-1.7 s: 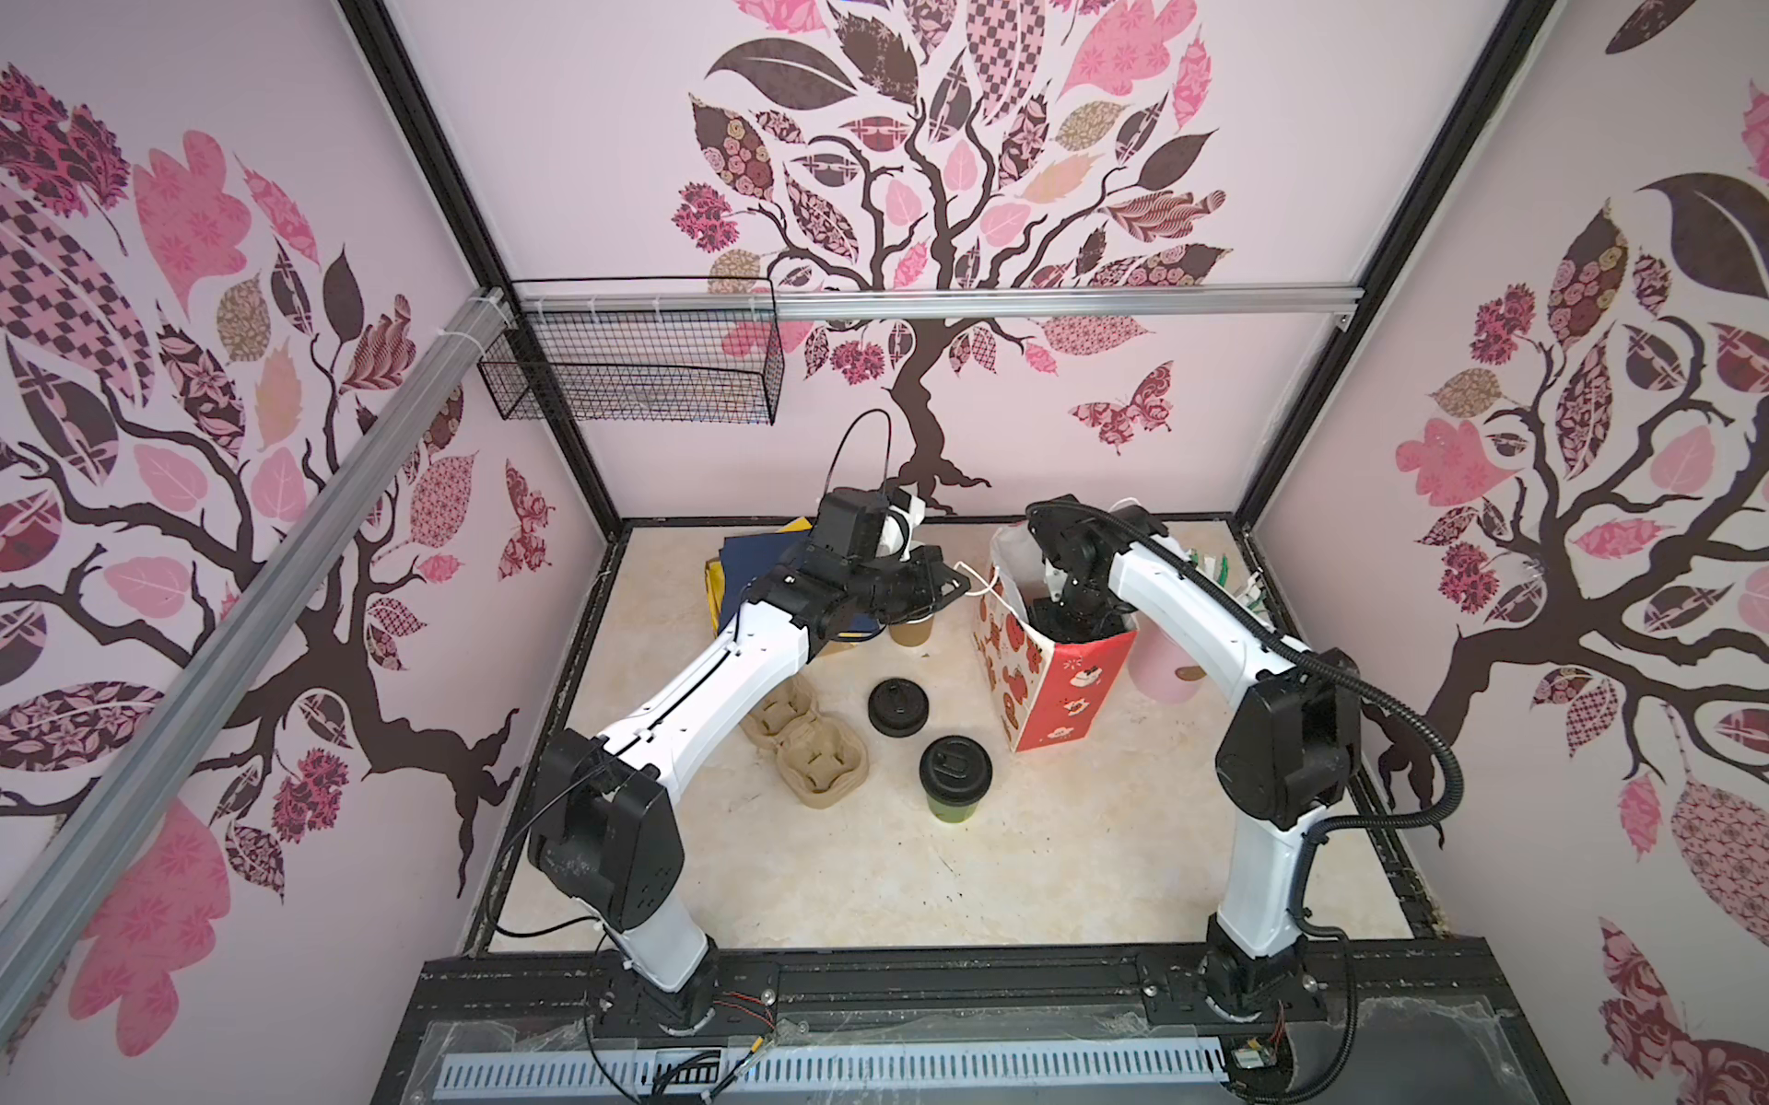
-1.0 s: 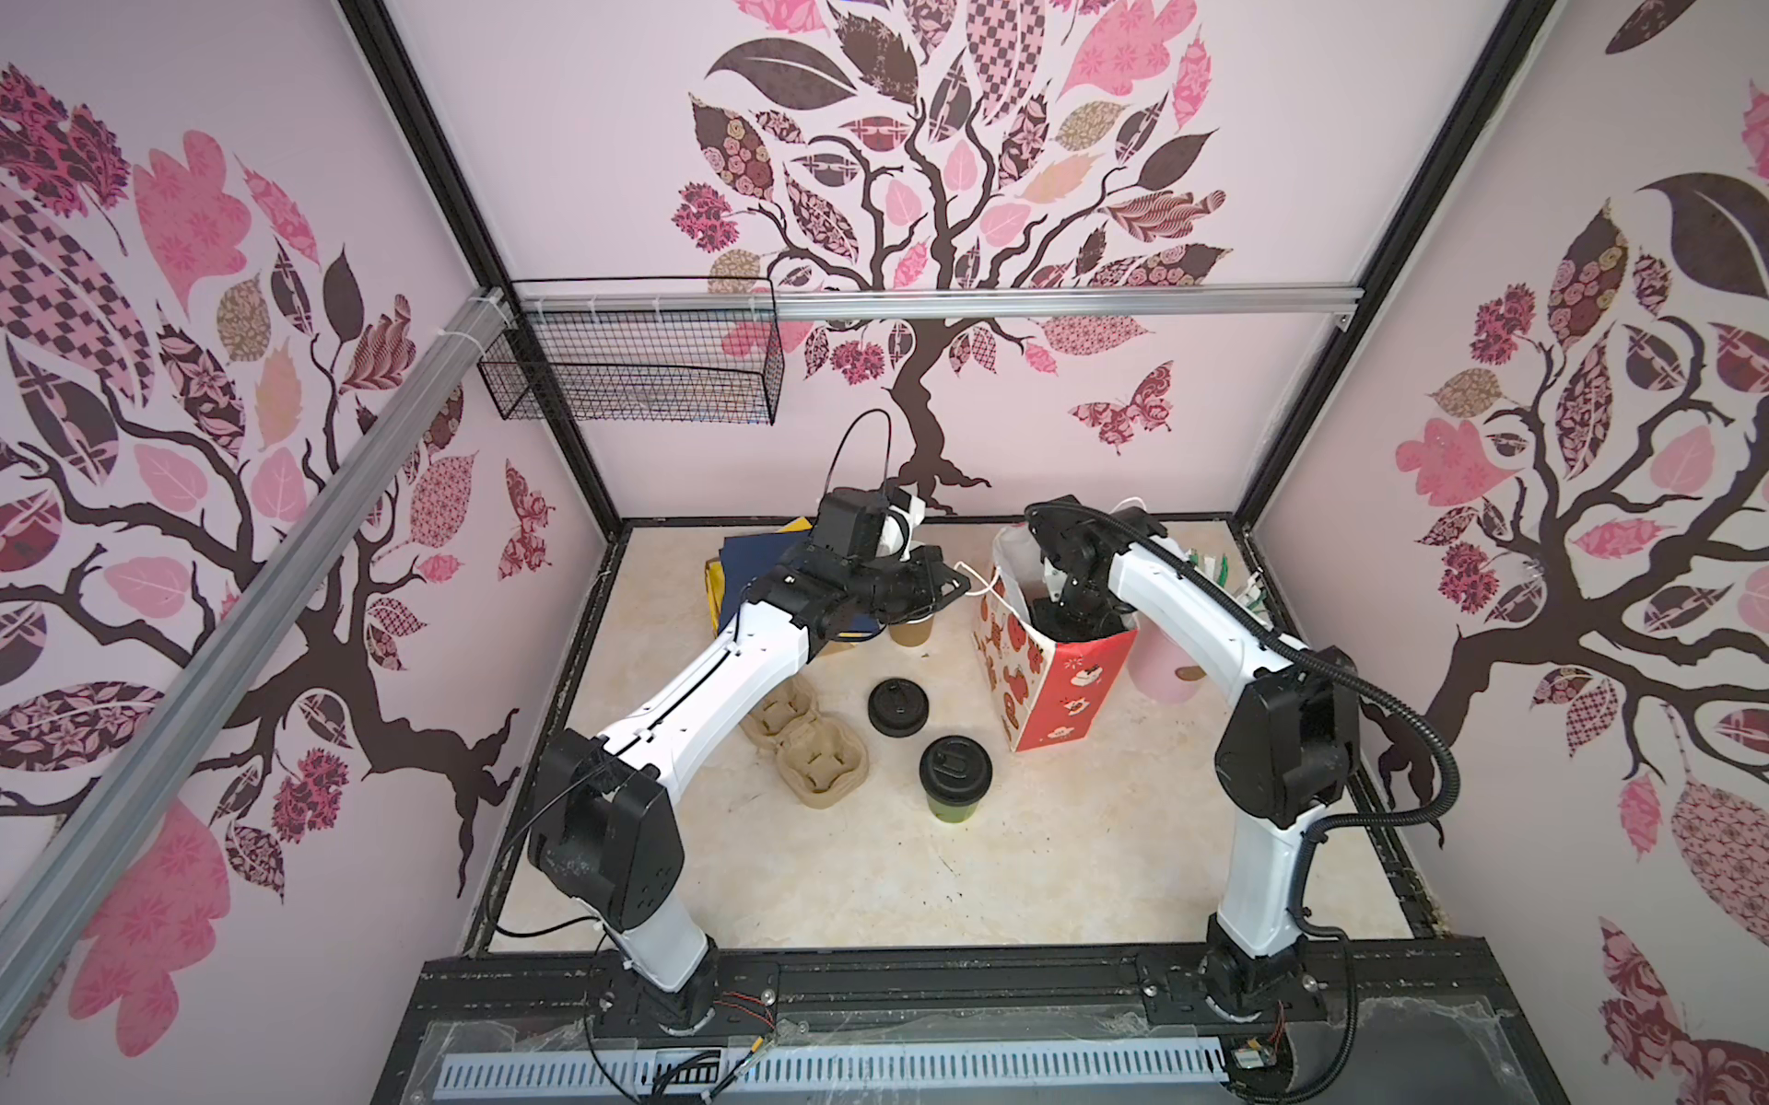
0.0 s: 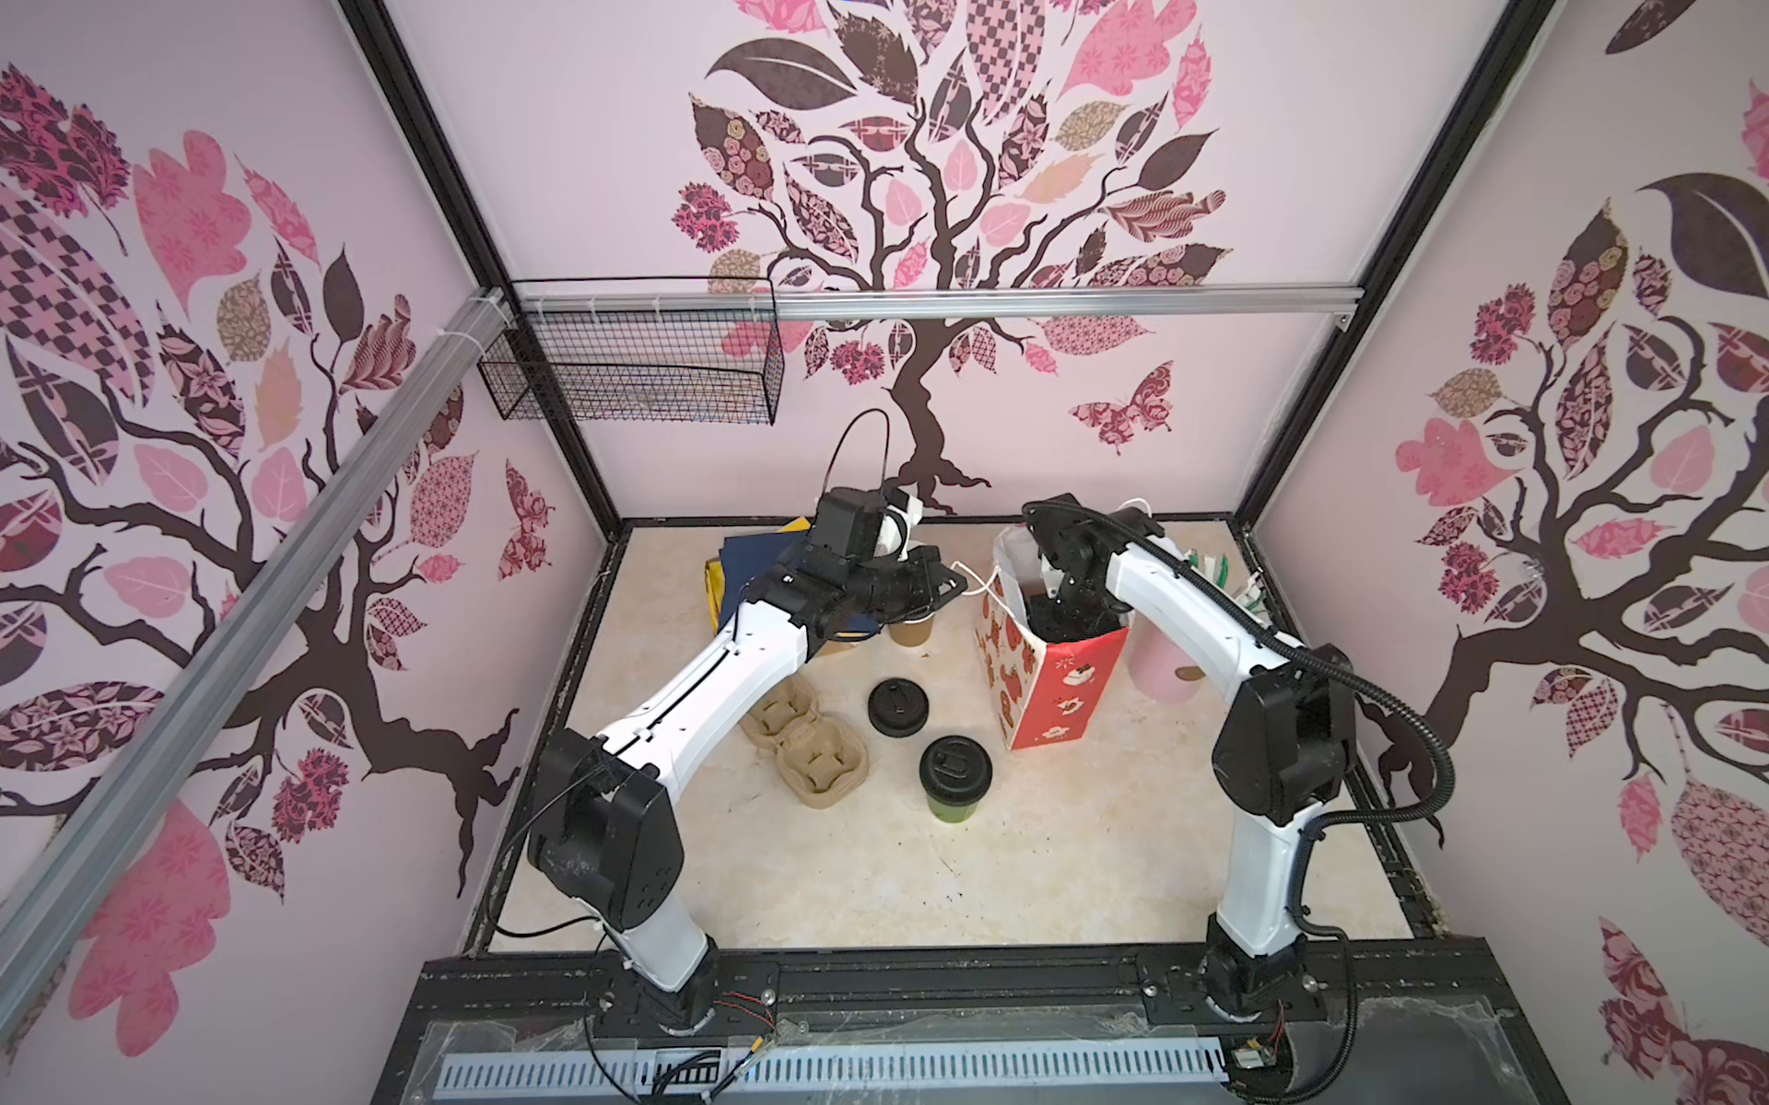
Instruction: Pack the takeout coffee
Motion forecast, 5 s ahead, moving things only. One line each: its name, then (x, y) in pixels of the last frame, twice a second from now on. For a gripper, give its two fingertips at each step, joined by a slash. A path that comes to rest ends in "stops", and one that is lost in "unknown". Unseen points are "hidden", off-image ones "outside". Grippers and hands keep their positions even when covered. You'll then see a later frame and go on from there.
robot's left gripper: (962, 584)/(963, 584) (958, 588)/(959, 587) (956, 591)/(957, 591) (959, 594)/(961, 593) (983, 601)/(1012, 587) (998, 603)/(1003, 600) (987, 614)/(989, 613) (991, 611)/(992, 611) (1002, 608)/(1004, 607) (1000, 611)/(1001, 610) (976, 613)/(1003, 603)
robot's right gripper: (1032, 651)/(1080, 644) (1026, 649)/(1083, 644) (1023, 647)/(1090, 643) (1034, 660)/(1098, 656) (1032, 659)/(1095, 655) (1031, 657)/(1094, 653) (1040, 648)/(1103, 646) (1036, 633)/(1100, 633) (1034, 629)/(1090, 622) (1036, 597)/(1085, 592) (1062, 561)/(1118, 555)

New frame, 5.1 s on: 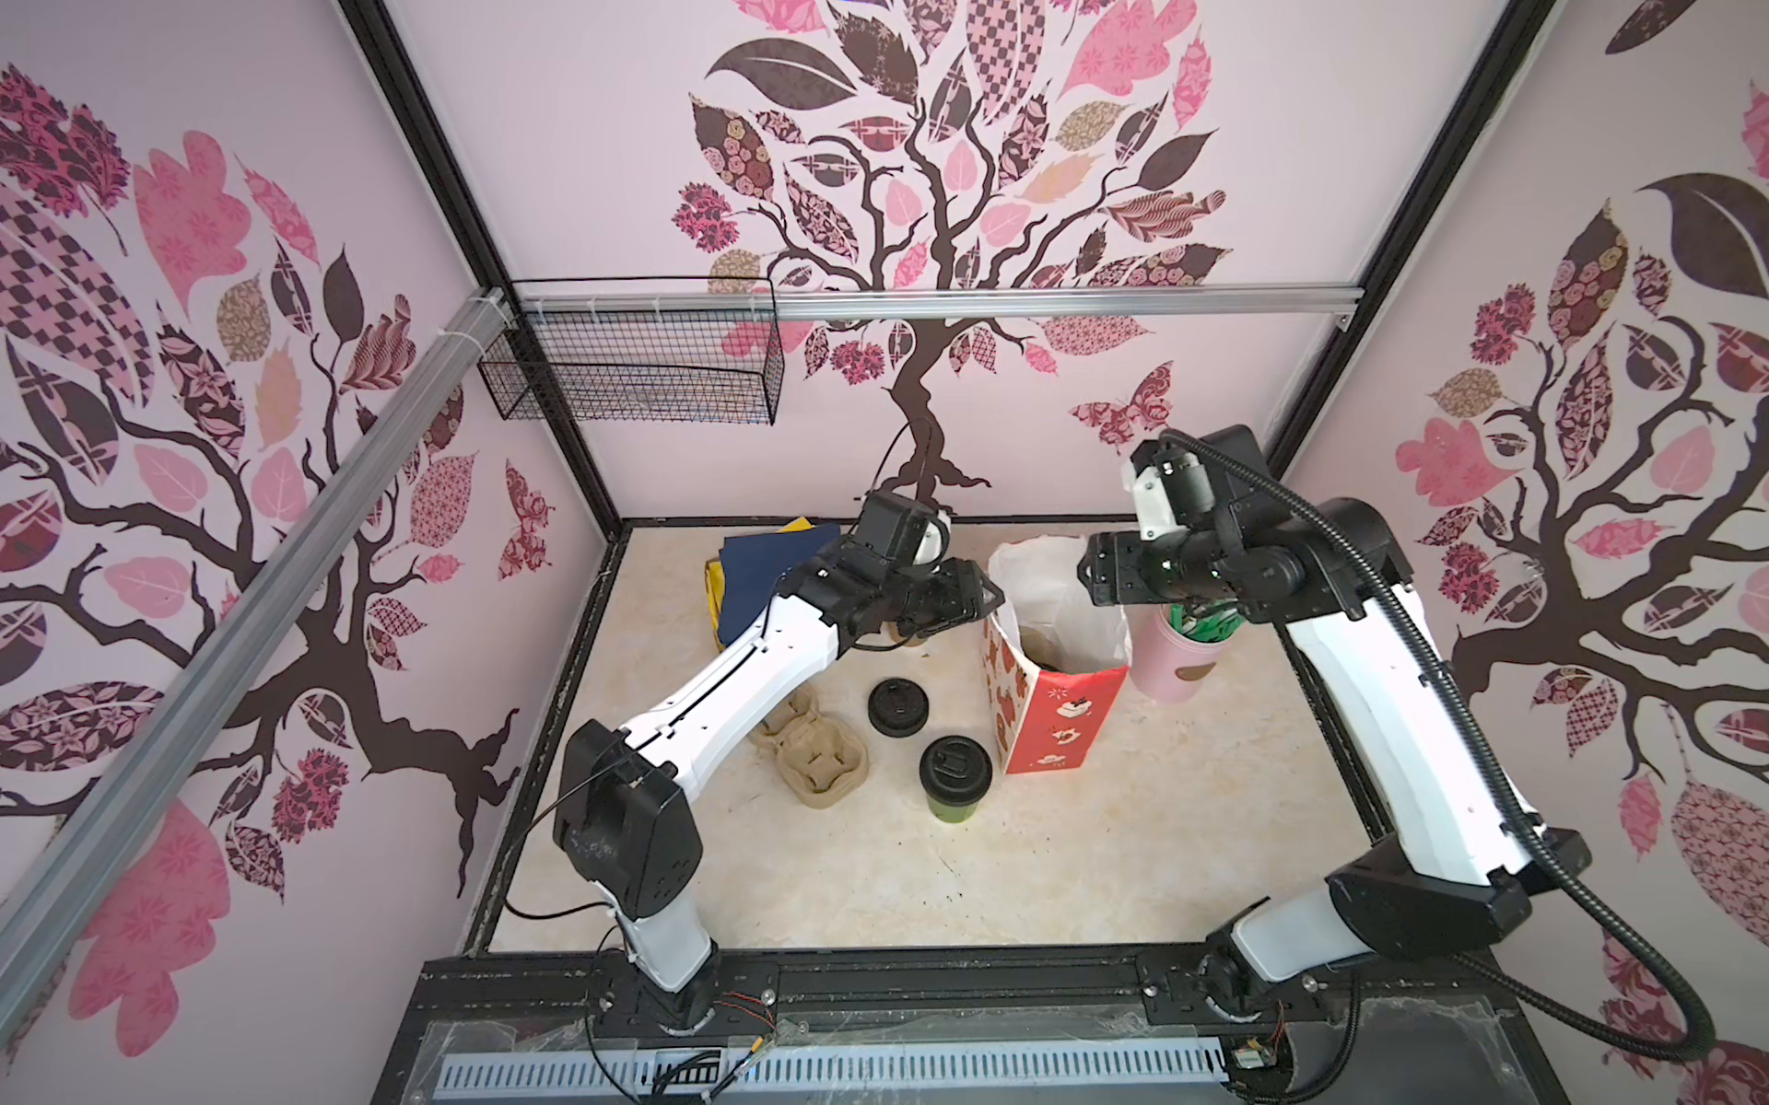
robot's left gripper: (967, 609)/(1000, 597) (894, 562)/(936, 550) (870, 563)/(913, 550) (868, 562)/(911, 549) (871, 566)/(914, 553) (864, 565)/(908, 552) (898, 570)/(940, 561) (956, 558)/(1001, 560) (961, 540)/(1008, 543) (977, 542)/(1023, 545) (983, 558)/(1032, 569)
robot's right gripper: (1078, 572)/(1136, 570) (1090, 616)/(1147, 641) (1088, 662)/(1132, 686) (1105, 669)/(1125, 681) (1127, 672)/(1135, 676) (1152, 654)/(1155, 655) (1156, 636)/(1162, 638) (1149, 615)/(1198, 635) (1148, 657)/(1182, 679) (1161, 671)/(1169, 676) (1166, 673)/(1167, 673)

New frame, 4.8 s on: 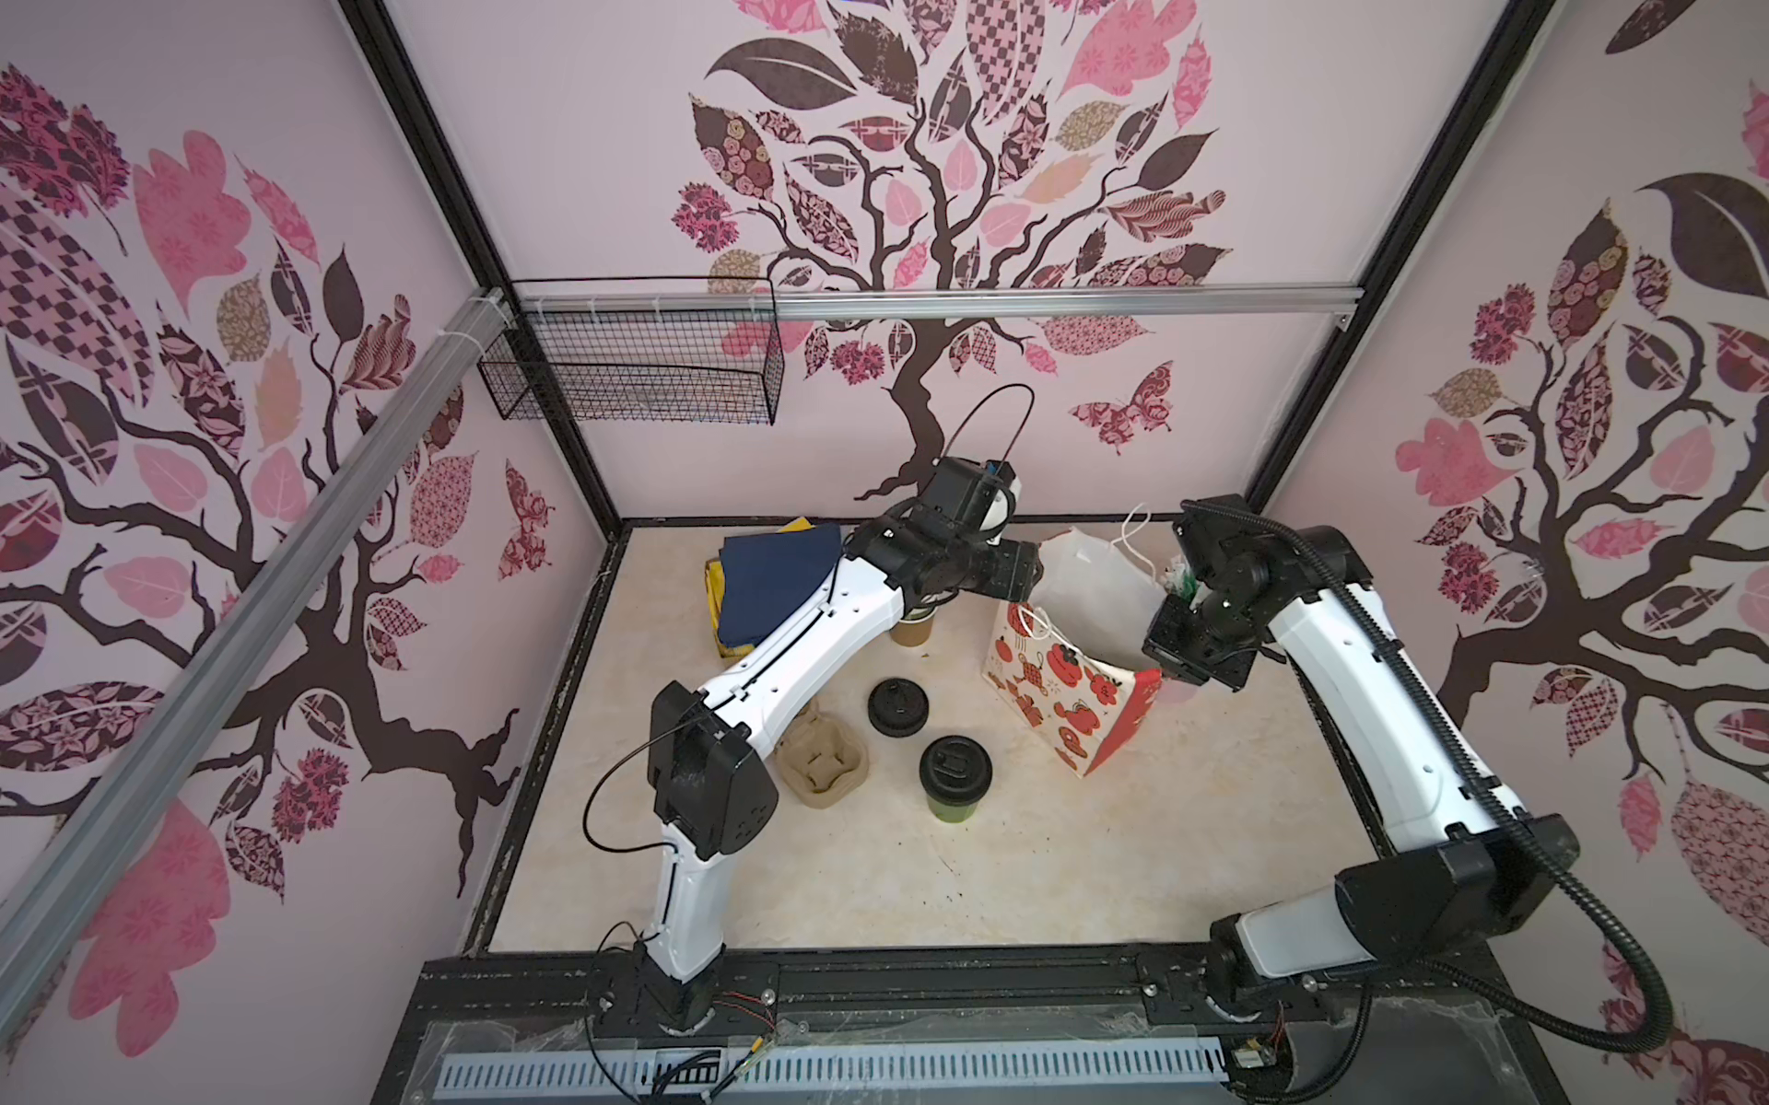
red and white paper bag: (1078, 649) (1074, 644) (1070, 634) (1074, 633) (1075, 633) (1075, 634) (1077, 640) (1095, 660) (1103, 680) stops
robot's left gripper: (987, 559)/(1035, 569) (973, 548)/(1023, 558) (941, 553)/(993, 559) (892, 561)/(943, 559) (834, 596)/(884, 583) (817, 600)/(867, 585) (812, 603)/(863, 588) (820, 599)/(870, 584) (830, 600)/(879, 585) (896, 596)/(942, 589) (968, 594)/(1012, 598)
robot's right gripper: (1166, 673)/(1167, 674) (1163, 657)/(1164, 657) (1158, 637)/(1159, 637) (1142, 564)/(1187, 571) (1011, 561)/(1055, 569) (998, 562)/(1019, 567) (998, 575)/(999, 575) (1027, 621)/(1028, 620) (1048, 684)/(1049, 684) (1059, 645)/(1099, 635) (1165, 640)/(1215, 668)

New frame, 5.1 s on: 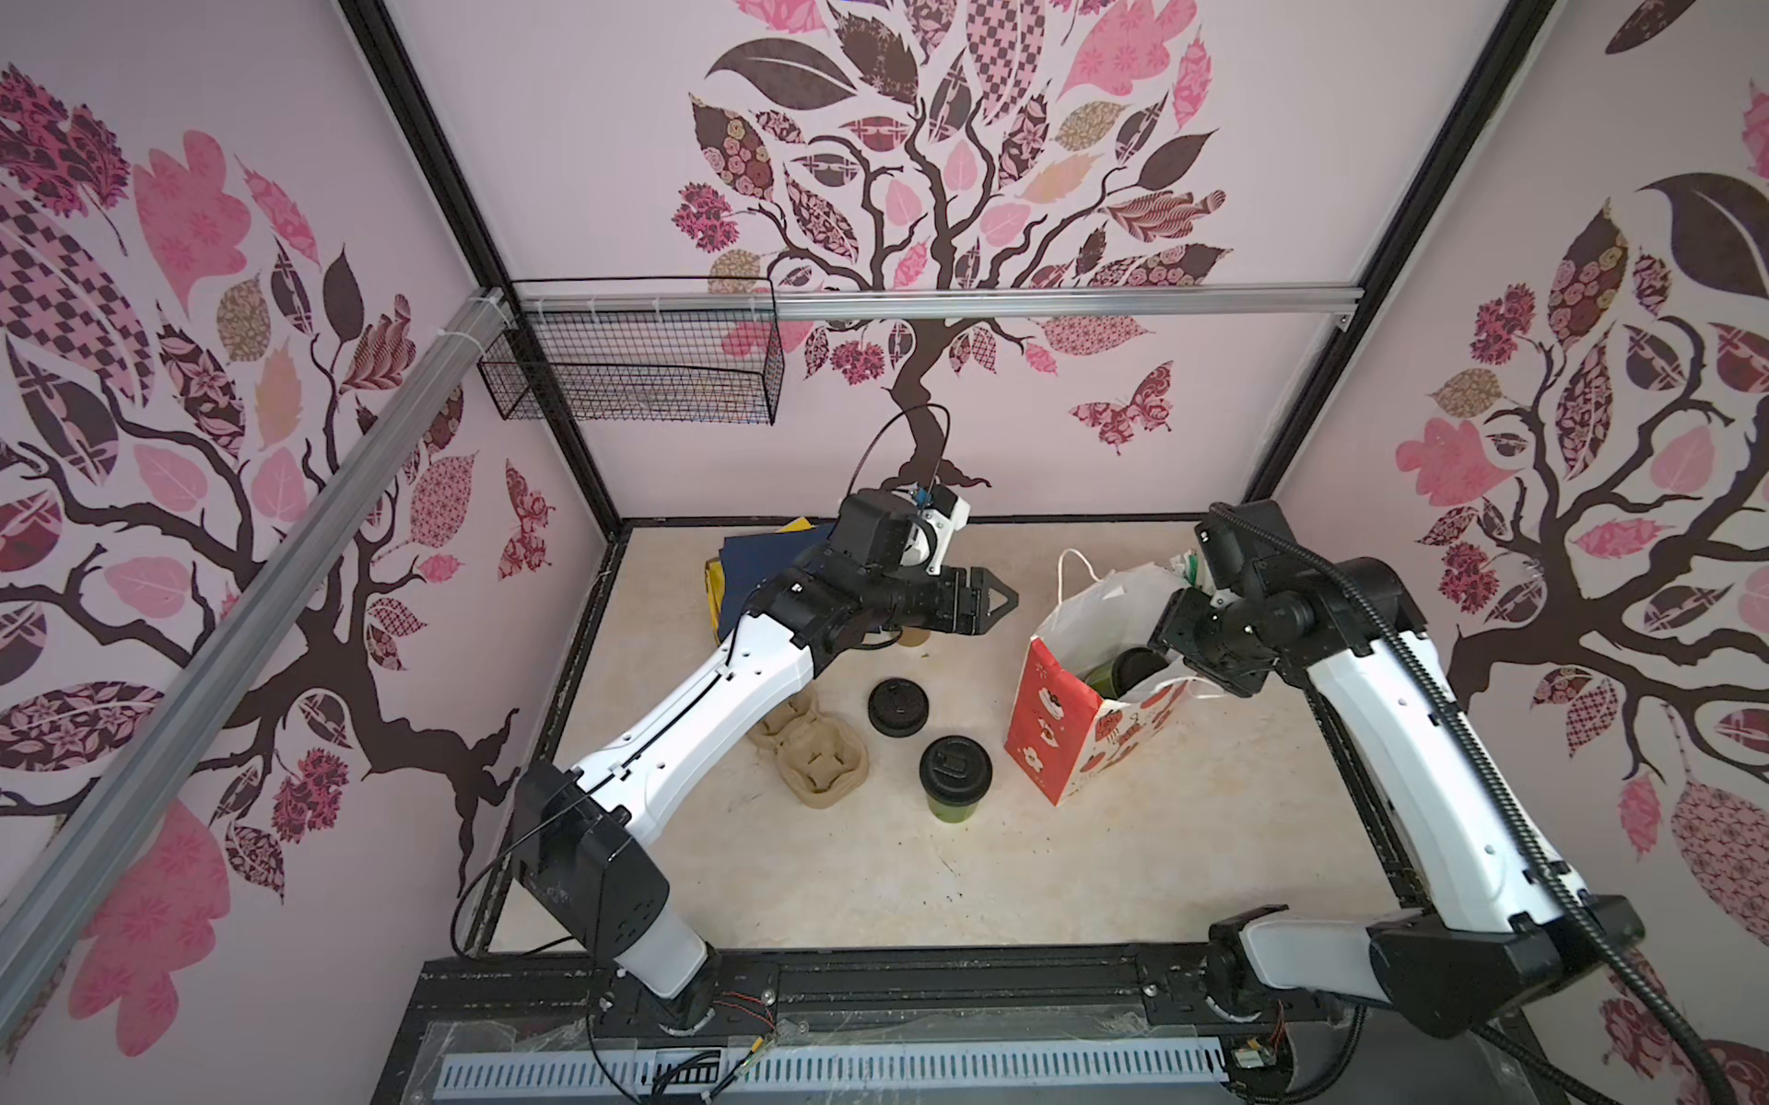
green coffee cup with black lid: (1128, 677) (1125, 677) (1117, 672) (1117, 674) (1115, 674) (1114, 674) (1103, 669) (1084, 660) stops
robot's left gripper: (970, 595)/(1014, 599) (967, 592)/(1011, 596) (941, 586)/(985, 587) (947, 593)/(992, 595) (1013, 594)/(1058, 600) (1046, 593)/(1079, 598) (1059, 588)/(1061, 588) (1042, 605)/(1047, 605) (1026, 607)/(1055, 610) (936, 554)/(990, 569) (856, 528)/(918, 537)
robot's right gripper: (1158, 639)/(1206, 667) (1166, 657)/(1187, 670) (1147, 661)/(1148, 662) (1153, 660)/(1162, 664) (1161, 661)/(1167, 665) (1155, 653)/(1172, 661) (1159, 646)/(1161, 647) (1146, 625)/(1148, 625) (1140, 621)/(1156, 626) (1151, 600)/(1210, 611) (1140, 604)/(1192, 606)

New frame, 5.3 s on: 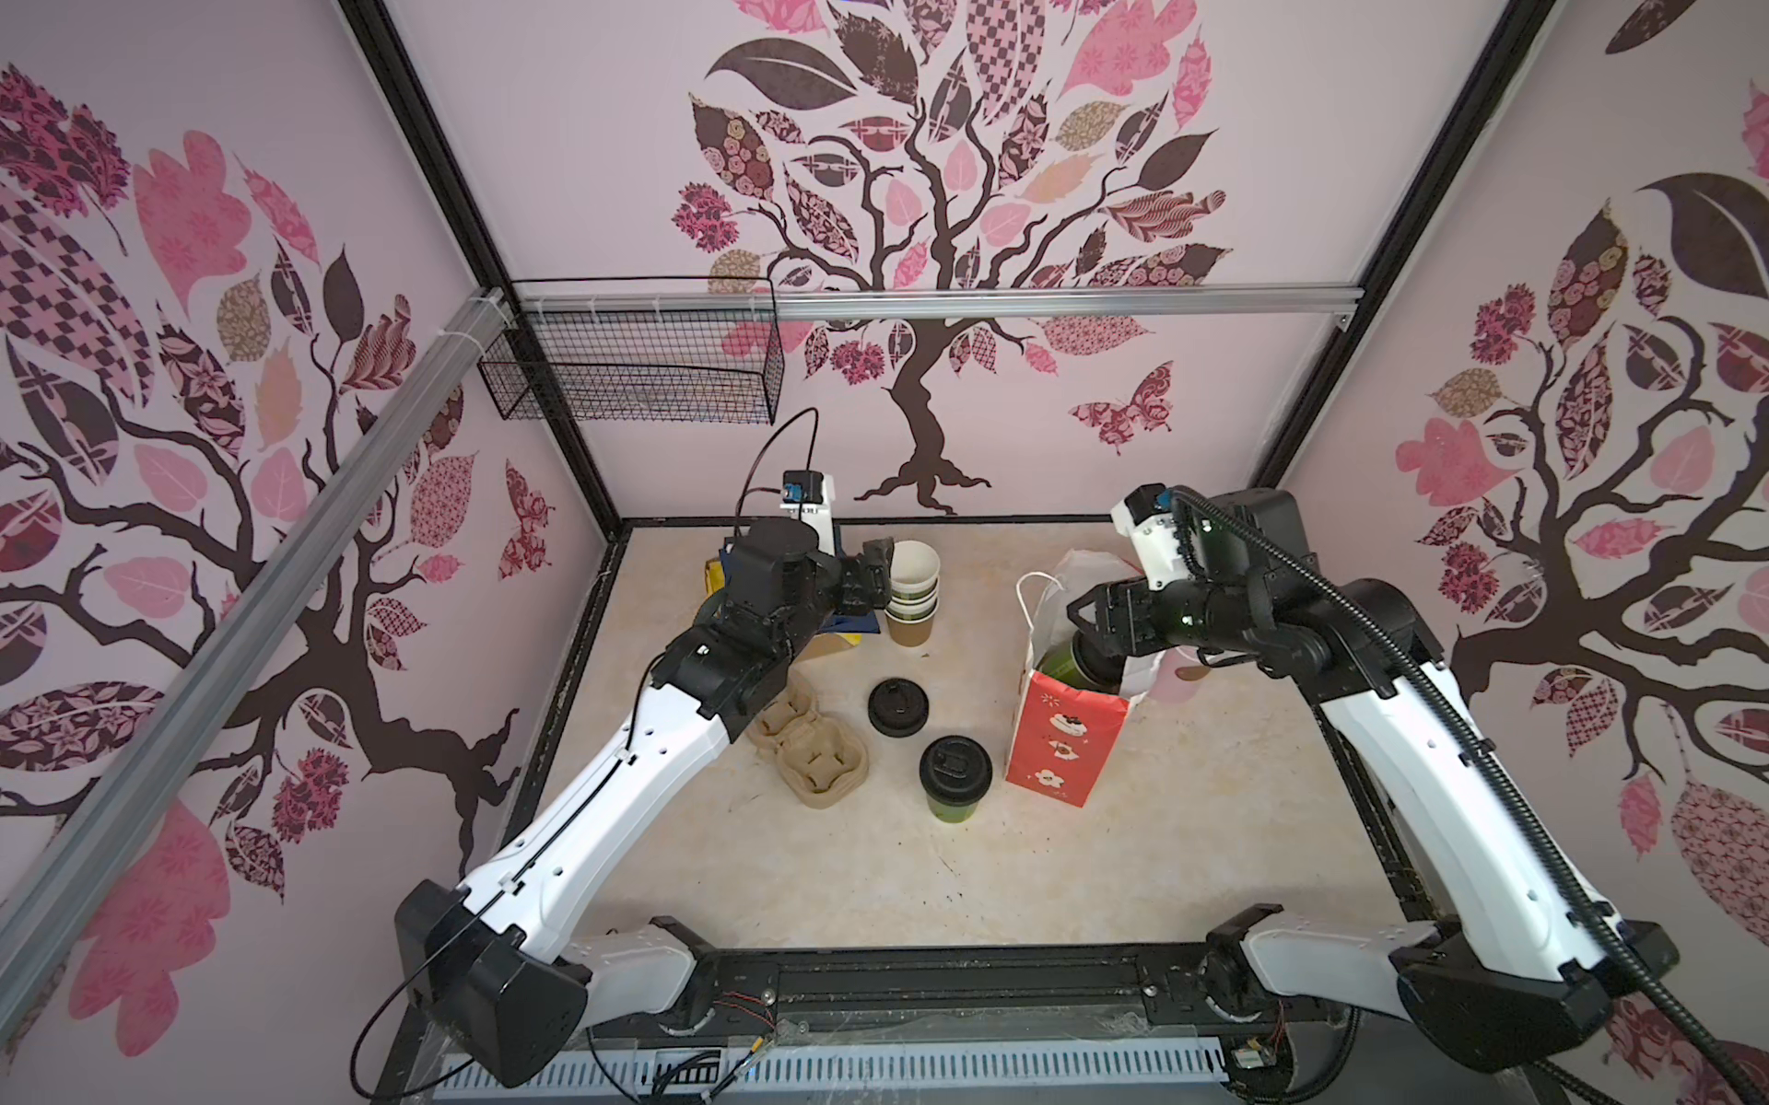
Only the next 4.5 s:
robot's left gripper: (827, 541)/(891, 543) (722, 649)/(786, 630) (663, 754)/(723, 722) (661, 778)/(722, 746) (670, 771)/(733, 741) stops
robot's right gripper: (1069, 611)/(1115, 600) (973, 786)/(1014, 749) (929, 824)/(986, 790) (925, 774)/(1001, 755) (924, 758)/(991, 751) stops

